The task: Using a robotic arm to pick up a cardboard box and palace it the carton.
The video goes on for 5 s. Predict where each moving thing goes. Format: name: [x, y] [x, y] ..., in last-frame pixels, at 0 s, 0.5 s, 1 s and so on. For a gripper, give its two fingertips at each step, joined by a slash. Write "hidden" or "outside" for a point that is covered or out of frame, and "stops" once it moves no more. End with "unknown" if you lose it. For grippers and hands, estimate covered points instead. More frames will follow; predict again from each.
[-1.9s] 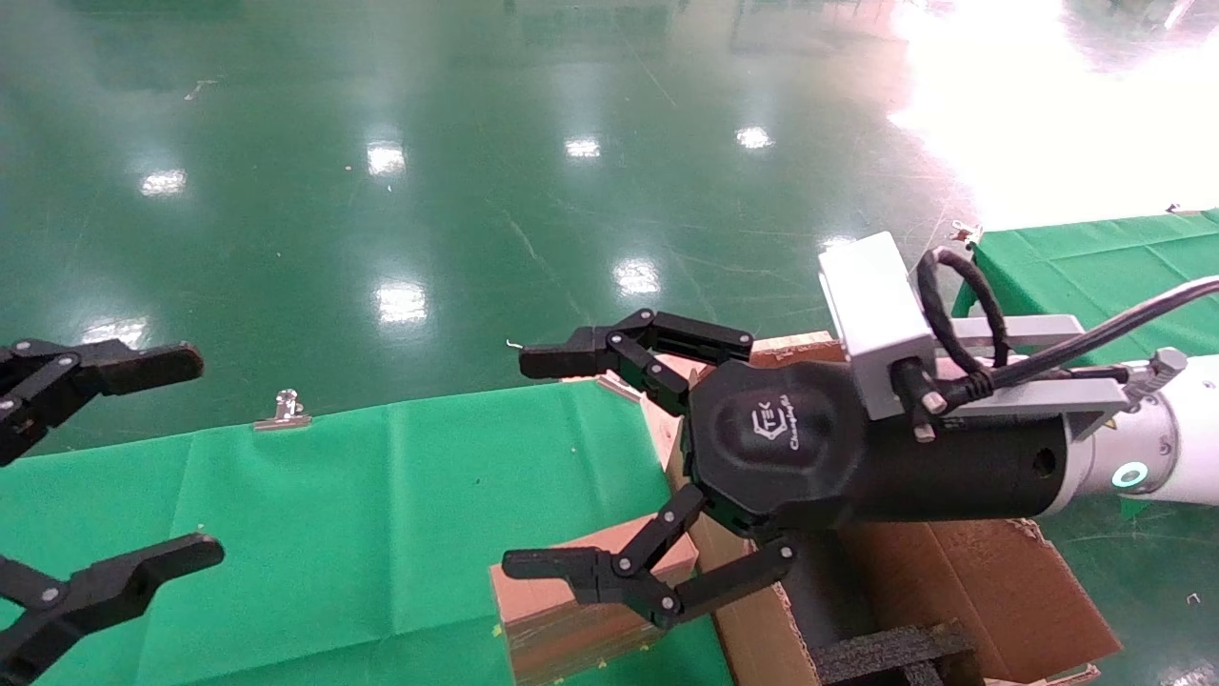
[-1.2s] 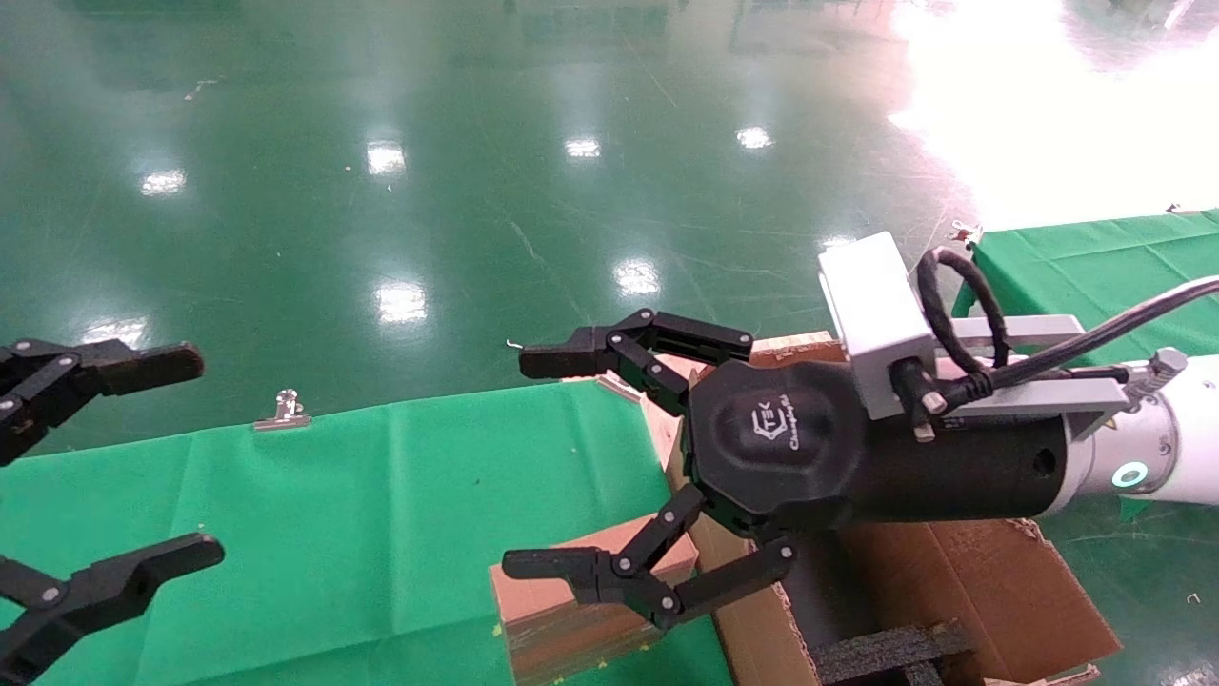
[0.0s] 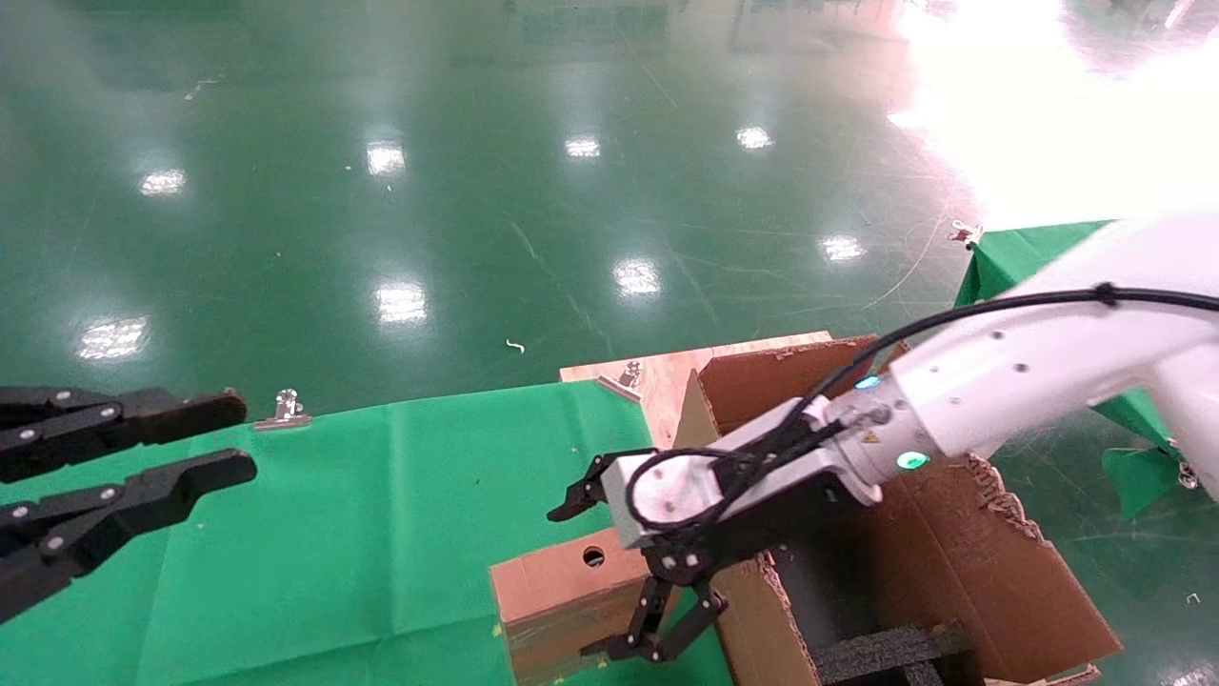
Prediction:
small brown cardboard box: [589, 600] [589, 600] [589, 600] [590, 603] [590, 604] [578, 479] [610, 312] [790, 311] [936, 399] [950, 430] [960, 457]
robot's left gripper: [147, 476]/[137, 416] [148, 452]/[146, 436] [148, 451]/[146, 436] [146, 476]/[136, 415] [129, 521]/[109, 387] [113, 543]/[91, 376] stops
robot's right gripper: [590, 626]/[562, 523] [615, 611]/[575, 524] [617, 611]/[576, 527] [610, 607]/[575, 534] [599, 595]/[578, 551] [593, 478]/[583, 450] [633, 288]/[627, 258] [796, 282]/[794, 253] [953, 375]/[954, 349] [965, 408]/[967, 384] [964, 419]/[974, 402]

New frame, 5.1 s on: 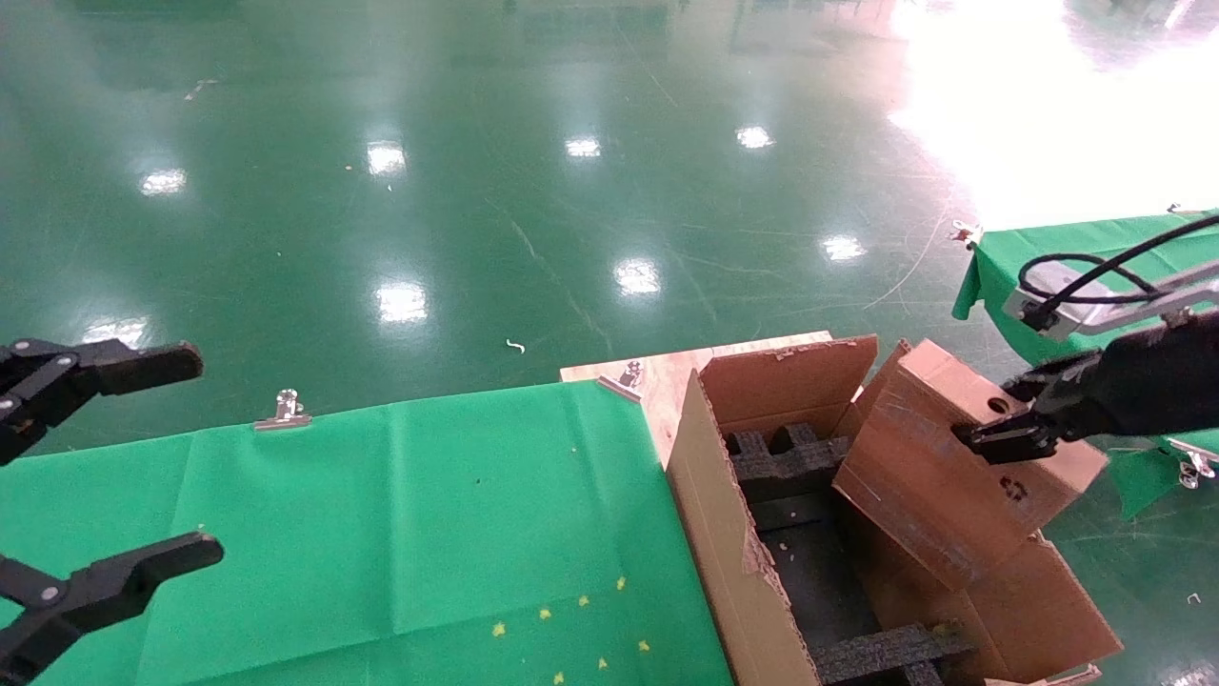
small brown cardboard box: [964, 463] [980, 466] [969, 463] [952, 459] [957, 468] [949, 486] [942, 508] [934, 530] [921, 544] [911, 550] [907, 552]
robot's right gripper: [968, 424]/[980, 409] [981, 420]/[999, 412] [947, 419]/[962, 412] [950, 417]/[965, 411] [965, 432]/[980, 428] [962, 461]/[977, 457] [950, 485]/[965, 482] [931, 517]/[945, 513] [916, 534]/[930, 530] [902, 539]/[915, 536] [895, 542]/[910, 539]

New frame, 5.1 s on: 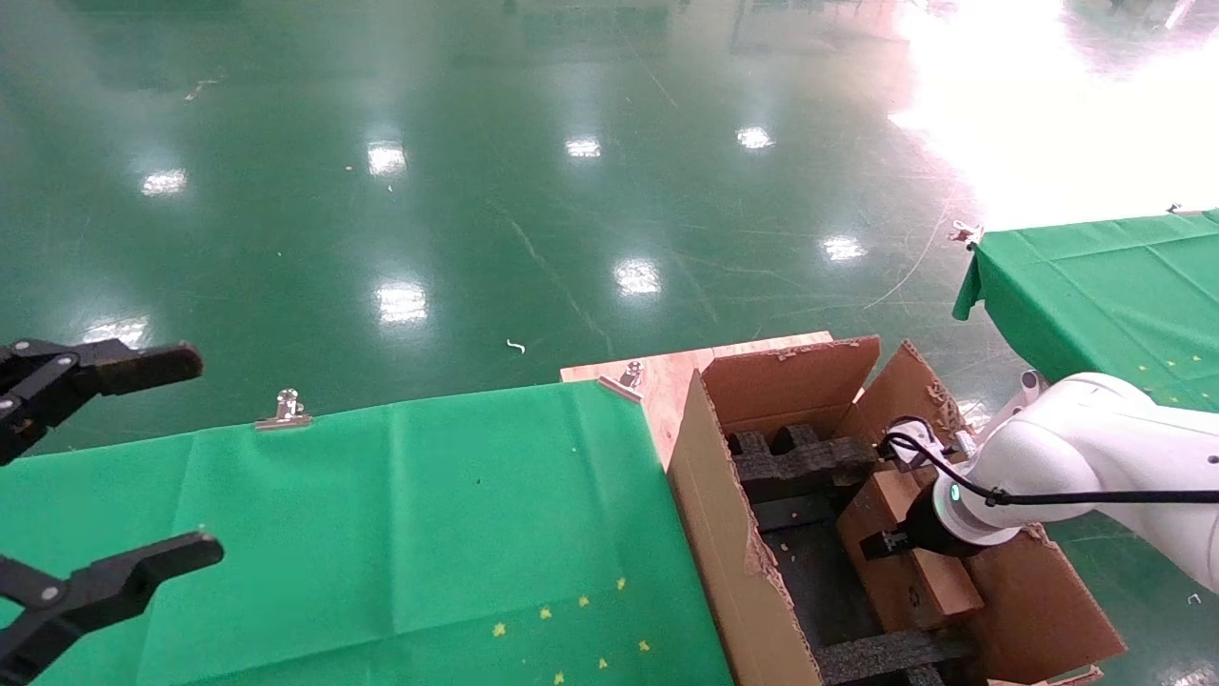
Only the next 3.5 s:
small brown cardboard box: [907, 553] [878, 556] stops
robot's right gripper: [895, 542]/[911, 538] [879, 508]/[913, 501] [793, 383]/[850, 376] [735, 331]/[800, 324] [677, 391]/[736, 372] [598, 454]/[647, 414] [534, 498]/[568, 423] [521, 523]/[534, 388]

